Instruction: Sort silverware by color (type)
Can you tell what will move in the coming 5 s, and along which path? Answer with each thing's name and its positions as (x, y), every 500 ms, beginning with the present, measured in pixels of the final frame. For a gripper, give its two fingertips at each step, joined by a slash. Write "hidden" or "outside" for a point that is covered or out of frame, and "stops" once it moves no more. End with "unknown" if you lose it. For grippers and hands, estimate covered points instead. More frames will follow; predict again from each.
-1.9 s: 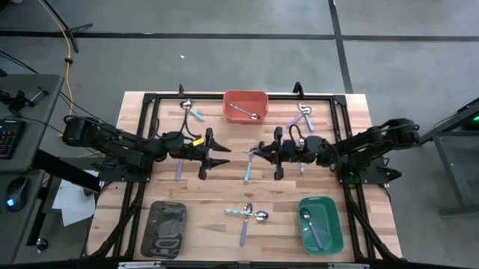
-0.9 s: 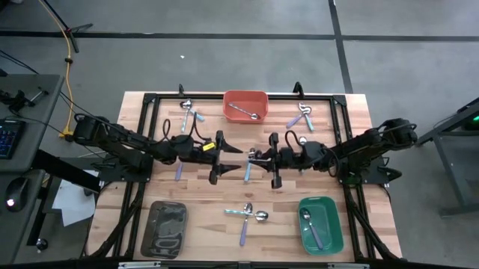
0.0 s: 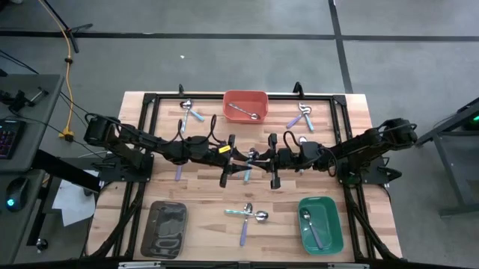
blue-handled spoon: (250, 159) (249, 157) (239, 158) (213, 172) (190, 194) (175, 215) (171, 222) (171, 225) stops
robot's left gripper: (254, 162)/(253, 167) (253, 161)/(253, 163) (240, 161)/(240, 163) (205, 178)/(206, 180) (179, 205)/(180, 207) (162, 231)/(163, 232) (159, 234)/(161, 235) (160, 231)/(163, 234) (166, 229)/(169, 233) (212, 190)/(212, 190) (227, 168)/(227, 168)
robot's right gripper: (248, 161)/(248, 160) (248, 158)/(248, 155) (254, 149)/(256, 141) (260, 135)/(260, 135) stops

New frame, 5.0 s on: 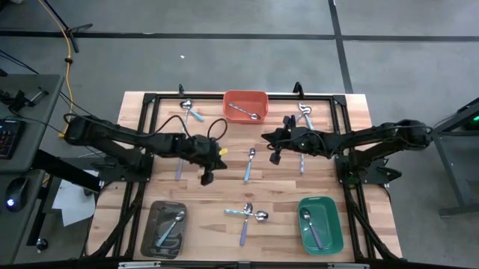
purple-handled spoon: (299, 117) (299, 117) hidden hidden hidden hidden hidden hidden hidden (299, 123) (301, 160)
robot's left gripper: (227, 168)/(227, 168) (229, 156)/(229, 156) stops
robot's right gripper: (261, 135)/(261, 135) (268, 133)/(268, 133) (286, 115)/(290, 114) (289, 124)/(295, 125) (294, 131)/(301, 130) (297, 128)/(303, 128) (297, 129)/(301, 129) (299, 129)/(300, 128) (302, 125)/(303, 125) (301, 129)/(302, 128) (298, 162)/(299, 161)

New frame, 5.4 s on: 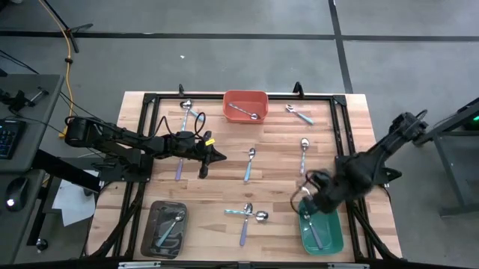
purple-handled spoon: (311, 202) (318, 214) (315, 221) (310, 223) stops
purple-handled spoon: (312, 229) (312, 229) (312, 227) (313, 223) (316, 219) stops
robot's left gripper: (227, 158)/(227, 158) (227, 158)/(227, 158) (227, 158)/(227, 158) (227, 158)/(227, 158) (222, 154)/(222, 154) (205, 140)/(205, 140) (201, 127)/(201, 127) (203, 127)/(203, 130) (204, 124)/(203, 130) (203, 120)/(201, 126) (203, 117)/(201, 123)
robot's right gripper: (318, 205)/(320, 204) (330, 223)/(332, 222) (323, 224)/(324, 223) (314, 221)/(318, 219) (305, 213)/(306, 212) (270, 174)/(270, 174) (258, 146)/(258, 146) (258, 137)/(258, 137) stops

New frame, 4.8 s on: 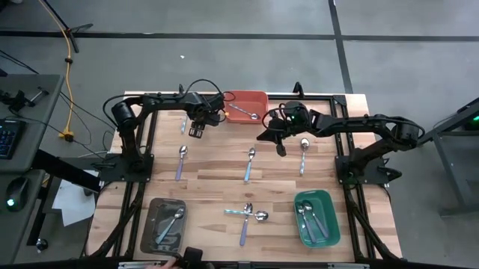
spoon with teal patterned handle: (247, 214) (247, 214) (247, 214) (247, 214) (247, 214) (247, 214) (247, 214) (247, 214) (244, 190) (240, 167) (241, 141)
robot's left gripper: (202, 118)/(200, 124) (207, 128)/(207, 131) (220, 163)/(220, 163) (225, 171)/(225, 172) (226, 176)/(226, 176) (232, 191)/(231, 195) (236, 204)/(235, 212) (238, 207)/(237, 215) (235, 208)/(235, 209) (227, 182)/(227, 183) (225, 129)/(225, 129)

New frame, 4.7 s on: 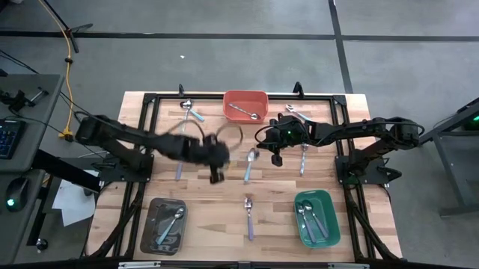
spoon with teal patterned handle: (239, 158) (242, 130) (245, 102) (246, 106) (243, 111) (243, 111) (243, 111) (243, 111) (243, 111) (243, 111) hidden
robot's left gripper: (227, 159)/(228, 160) (227, 116)/(228, 117) (238, 105)/(238, 105) (238, 108)/(239, 109) (239, 106)/(240, 108) (217, 125)/(217, 125) (200, 133)/(200, 133) (195, 134)/(195, 134) stops
robot's right gripper: (257, 147)/(257, 147) (256, 146)/(256, 146) (255, 145)/(255, 145) (255, 145)/(255, 145) (254, 143)/(254, 143) (240, 140)/(240, 140) (212, 129)/(212, 127) (200, 120)/(202, 115) (196, 120)/(201, 113) (200, 117)/(204, 112) (201, 113)/(203, 111)

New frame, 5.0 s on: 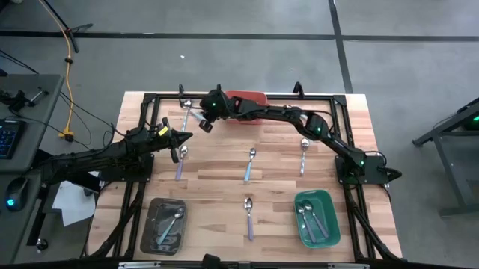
robot's left gripper: (193, 134)/(193, 134) (191, 134)/(191, 134) (193, 124)/(193, 124) (202, 116)/(202, 116) (197, 113)/(197, 113) (196, 113)/(196, 113) (197, 113)/(197, 113) (198, 114)/(198, 114) (200, 118)/(200, 118) (196, 116)/(196, 116) (200, 115)/(200, 115)
robot's right gripper: (201, 113)/(203, 111) (219, 109)/(219, 109) (258, 116)/(258, 116) (265, 125)/(265, 125) stops

